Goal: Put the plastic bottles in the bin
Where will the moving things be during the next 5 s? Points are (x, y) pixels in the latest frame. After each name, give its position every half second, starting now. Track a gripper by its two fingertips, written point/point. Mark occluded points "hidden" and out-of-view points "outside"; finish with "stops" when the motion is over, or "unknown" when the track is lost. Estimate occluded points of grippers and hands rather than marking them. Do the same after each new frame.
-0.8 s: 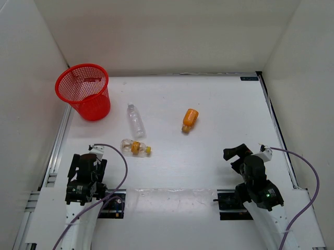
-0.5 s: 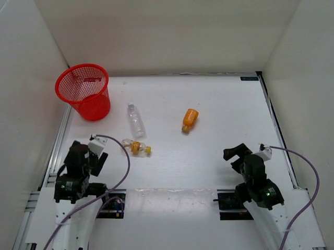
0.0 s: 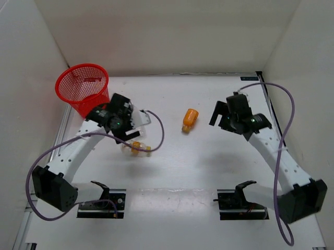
small clear bottle with yellow cap and orange label: (136, 148) (136, 148) (136, 148) hidden hidden (93, 101) (98, 103) hidden hidden hidden hidden
orange plastic bottle: (190, 120) (190, 120) (190, 120) (190, 120) (190, 120) (190, 120) (190, 120) (185, 116) (148, 105) (138, 104) (126, 98)
robot's left gripper: (118, 121)/(124, 138) (129, 136)/(130, 153) (129, 141)/(130, 155) (132, 106)/(137, 117) (64, 57)/(78, 60) (61, 79)/(79, 81) (49, 75)/(73, 76) (106, 105)/(121, 118) (134, 111)/(144, 124) (136, 113)/(143, 120) (124, 107)/(134, 116)
robot's right gripper: (211, 122)/(230, 128) (200, 120)/(217, 127) (200, 128)/(217, 134) (200, 128)/(216, 135) (197, 128)/(213, 134) (184, 113)/(200, 119) (185, 117)/(200, 123) (181, 111)/(191, 115) (139, 100)/(146, 102) (133, 100)/(139, 104) (137, 98)/(146, 102)

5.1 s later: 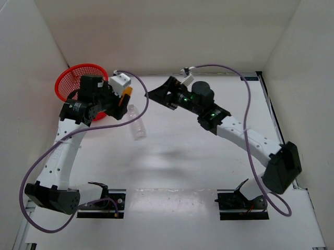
orange plastic bottle: (124, 97) (96, 95) (91, 95) (90, 99) (90, 101) (90, 101) (90, 101) (91, 101) (94, 102) stops
tall clear bottle with white cap: (136, 121) (136, 121) (136, 121) (136, 121) (136, 121) (133, 119) (129, 102) hidden (88, 91) stops
robot's left gripper: (115, 102)/(127, 111) (68, 79)/(82, 82) (59, 74)/(79, 74) (124, 81)/(141, 86) (131, 113)/(146, 114) (125, 123)/(140, 122) (130, 111)/(139, 111) (68, 54)/(81, 53) (68, 73)/(86, 74) (65, 70)/(87, 73) (90, 152)/(103, 165)
robot's right gripper: (145, 94)/(155, 99) (168, 98)/(181, 101) (171, 102)/(185, 104) (174, 109)/(189, 113) (177, 114)/(192, 120) (178, 118)/(193, 123) (178, 116)/(194, 122) (178, 117)/(193, 122) (181, 117)/(196, 122) (183, 117)/(199, 122) (213, 130)/(229, 137)

